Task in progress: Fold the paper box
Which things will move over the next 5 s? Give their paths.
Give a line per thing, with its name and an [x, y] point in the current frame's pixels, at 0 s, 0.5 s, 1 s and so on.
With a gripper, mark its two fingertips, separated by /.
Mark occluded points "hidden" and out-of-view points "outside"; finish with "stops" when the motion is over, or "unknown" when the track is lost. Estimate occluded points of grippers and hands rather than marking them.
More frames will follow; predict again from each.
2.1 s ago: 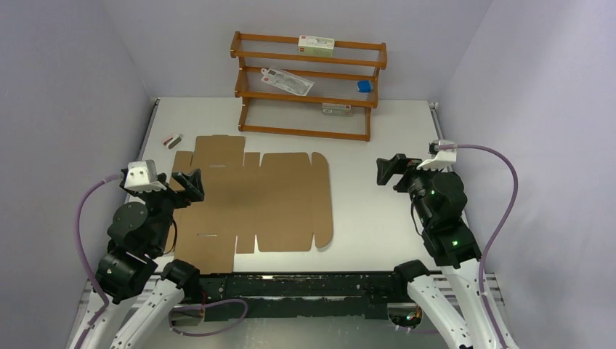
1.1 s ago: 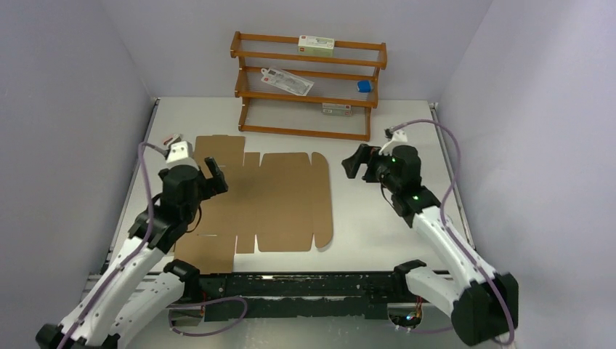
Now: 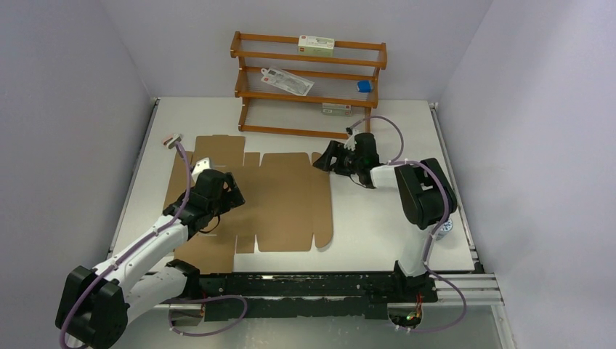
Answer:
flat brown cardboard box blank: [248, 203] [255, 203] [265, 205] [275, 215] [276, 218] [276, 218] [279, 219] [282, 219] [283, 219] [284, 219] [287, 221]
robot's left gripper: [216, 205]/[240, 195] [213, 207]/[237, 196] [213, 209]/[237, 197] [214, 211]/[238, 198] [189, 212]/[211, 194] [174, 231]/[193, 209] [184, 226]/[203, 206] [198, 200]/[217, 182] [189, 185]/[211, 169] [183, 219]/[205, 201] [192, 221]/[213, 204]
robot's right gripper: [314, 164]/[328, 168] [323, 169]/[324, 169] [349, 172]/[349, 173] [363, 197]/[372, 201] [335, 172]/[356, 174] [315, 177]/[335, 177] [316, 185]/[337, 184] [328, 211]/[350, 211] [333, 176]/[354, 178] [328, 160]/[346, 165] [333, 166]/[335, 167]

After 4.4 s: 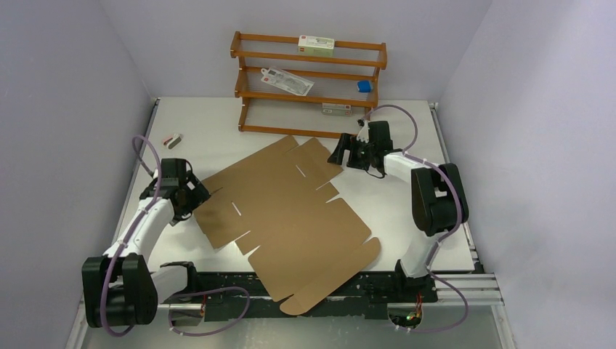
flat brown cardboard box blank: [283, 219] [287, 221] [291, 223] [295, 226] [293, 228] stops
robot's left gripper: [182, 217]/[204, 199] [191, 221]/[212, 203] [194, 203]/[216, 188] [202, 193]/[224, 181] [212, 186]/[232, 177] [227, 158]/[247, 154] [238, 157]/[256, 153] [243, 159]/[259, 156] [249, 160]/[255, 159] [253, 160]/[256, 160] [259, 156]/[261, 156]
robot's right gripper: [329, 160]/[347, 164] [330, 163]/[335, 165] [349, 170]/[349, 170] [368, 187]/[369, 187] [365, 192]/[375, 197] [353, 172]/[371, 177] [343, 156]/[360, 162] [337, 154]/[351, 160] [337, 156]/[346, 160] [337, 158]/[340, 159] [338, 160]/[339, 160]

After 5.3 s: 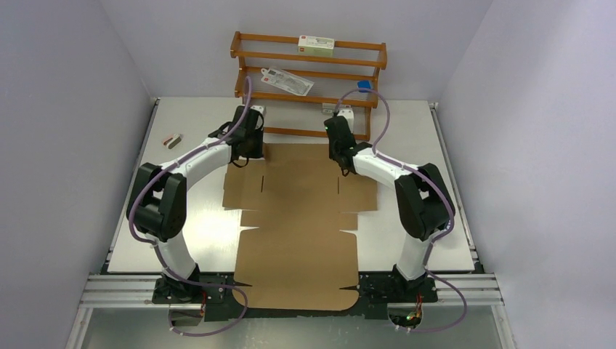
robot's left gripper: [259, 153]/[261, 153] [264, 153]/[266, 153] [258, 149]/[272, 152] [234, 160]/[260, 160] [228, 200]/[251, 196] [233, 216]/[255, 211] [242, 217]/[261, 212] [248, 218]/[265, 213] [239, 215]/[259, 210] [221, 207]/[242, 198] [228, 205]/[235, 201]
robot's right gripper: [338, 150]/[339, 150] [337, 145]/[338, 145] [331, 146]/[342, 144] [344, 154]/[371, 156] [353, 182]/[377, 188] [345, 203]/[366, 210] [340, 203]/[360, 211] [337, 202]/[355, 210] [343, 202]/[363, 209] [339, 204]/[359, 210] [338, 204]/[358, 208]

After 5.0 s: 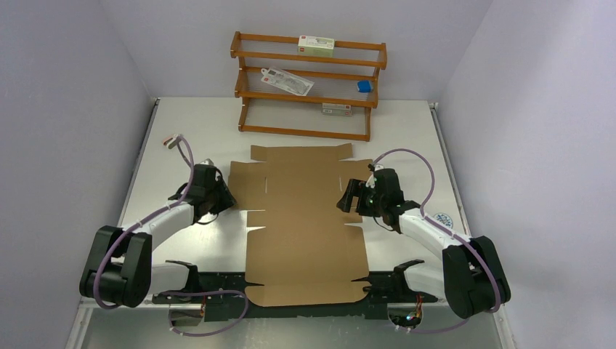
flat brown cardboard box blank: [305, 224] [302, 220] [301, 217] [303, 216] [303, 210] [303, 201] [304, 201] [306, 203] [307, 206] [309, 211] [305, 215]
robot's left gripper: [228, 205]/[235, 201] [232, 191]/[232, 190] [232, 190]/[232, 190] [234, 191]/[234, 191] [227, 197]/[239, 191] [229, 214]/[245, 206] [240, 212]/[255, 204] [246, 211]/[259, 202] [247, 211]/[257, 203] [253, 209]/[261, 205] [259, 205]/[266, 204]
robot's right gripper: [338, 204]/[358, 208] [342, 200]/[363, 203] [361, 184]/[379, 193] [357, 181]/[366, 187] [357, 178]/[358, 178] [359, 165]/[359, 166] [361, 165]/[361, 165] [362, 167]/[362, 167] [364, 169]/[364, 169] [365, 178]/[365, 178] [361, 182]/[361, 183]

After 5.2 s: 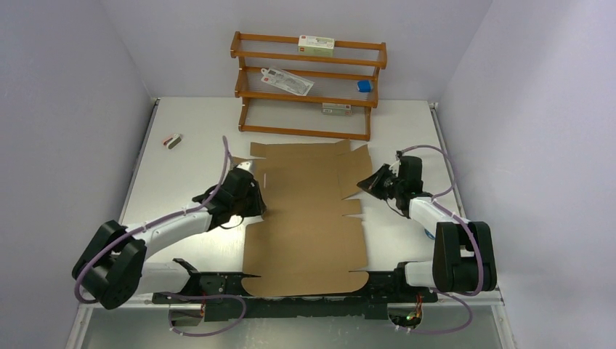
flat brown cardboard box blank: [303, 217] [301, 217] [300, 219] [301, 207] [298, 204] [298, 201] [297, 197] [295, 194] [294, 203] [294, 209] [294, 210]
robot's left gripper: [260, 208]/[266, 207] [261, 207]/[261, 207] [259, 203]/[260, 203] [259, 191]/[259, 191] [255, 187]/[255, 187] [255, 183]/[255, 183] [256, 174]/[256, 174] [256, 169]/[256, 169] [250, 182]/[251, 182] [241, 196]/[245, 195] [232, 202]/[252, 200]
robot's right gripper: [359, 184]/[359, 184] [356, 187]/[357, 187] [355, 188]/[370, 196] [356, 202]/[375, 214] [348, 201]/[362, 215] [345, 198]/[357, 213] [345, 198]/[356, 214] [340, 198]/[351, 214] [339, 193]/[350, 207] [341, 196]/[357, 208] [338, 199]/[357, 210]

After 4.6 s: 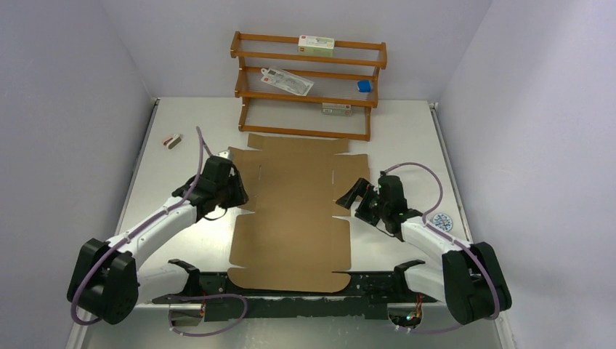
flat brown cardboard box blank: [294, 210] [294, 211] [294, 211] [294, 211] [295, 214] [291, 217] [292, 216] [291, 218] [291, 221] stops
robot's left gripper: [239, 199]/[248, 198] [228, 207]/[248, 203] [217, 188]/[233, 179] [220, 175]/[236, 170] [231, 171]/[236, 170] [236, 165]/[236, 165] [241, 161]/[241, 161] [243, 160]/[243, 160] [245, 161]/[245, 161] [244, 162]/[244, 162] [239, 167]/[240, 167]
robot's right gripper: [338, 201]/[355, 213] [338, 200]/[357, 210] [338, 200]/[359, 208] [342, 187]/[364, 193] [341, 188]/[363, 194] [337, 169]/[359, 169] [319, 147]/[339, 137] [307, 144]/[321, 133] [307, 149]/[313, 142] [311, 147]/[311, 147] [312, 148]/[312, 148]

